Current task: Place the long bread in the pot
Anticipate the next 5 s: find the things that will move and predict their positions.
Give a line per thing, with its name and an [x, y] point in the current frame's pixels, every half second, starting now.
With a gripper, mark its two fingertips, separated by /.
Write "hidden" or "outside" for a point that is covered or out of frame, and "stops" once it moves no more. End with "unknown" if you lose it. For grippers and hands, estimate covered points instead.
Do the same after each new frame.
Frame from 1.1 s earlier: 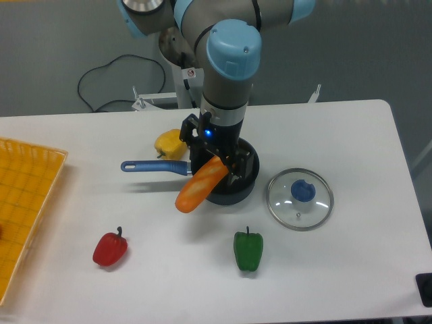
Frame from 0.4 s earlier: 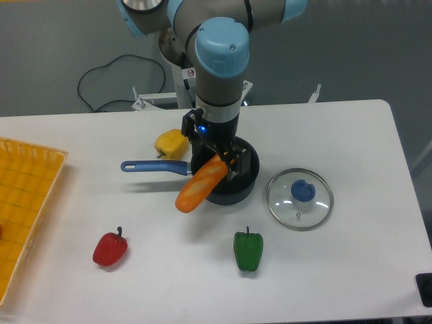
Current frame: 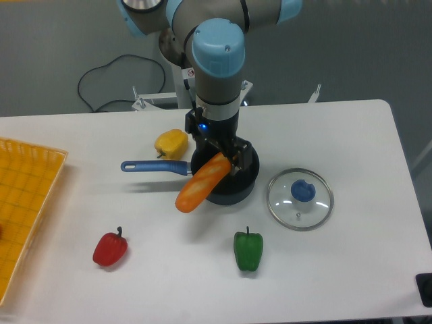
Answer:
gripper: [230, 172]/[199, 150] [245, 168]/[218, 144] [260, 168]/[236, 141] [264, 168]/[240, 141] [263, 168]/[239, 141] [229, 183]/[198, 161] [215, 196]/[184, 174] [207, 204]/[177, 181] [207, 206]/[178, 183] [207, 209]/[179, 188] [197, 206]/[182, 195]

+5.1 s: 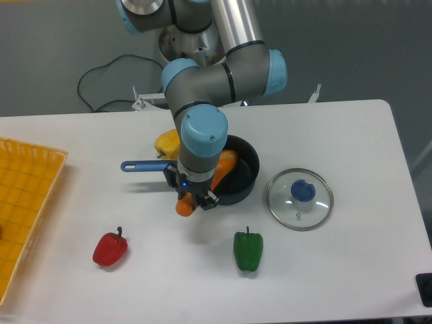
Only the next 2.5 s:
long bread loaf: [207, 182] [205, 182] [203, 177] [202, 171] [201, 168] [198, 160]
gripper: [197, 206]/[182, 196] [192, 202]/[186, 198] [192, 194]/[186, 189] [191, 183]/[184, 179] [188, 181]/[182, 177] [185, 170]/[179, 166]

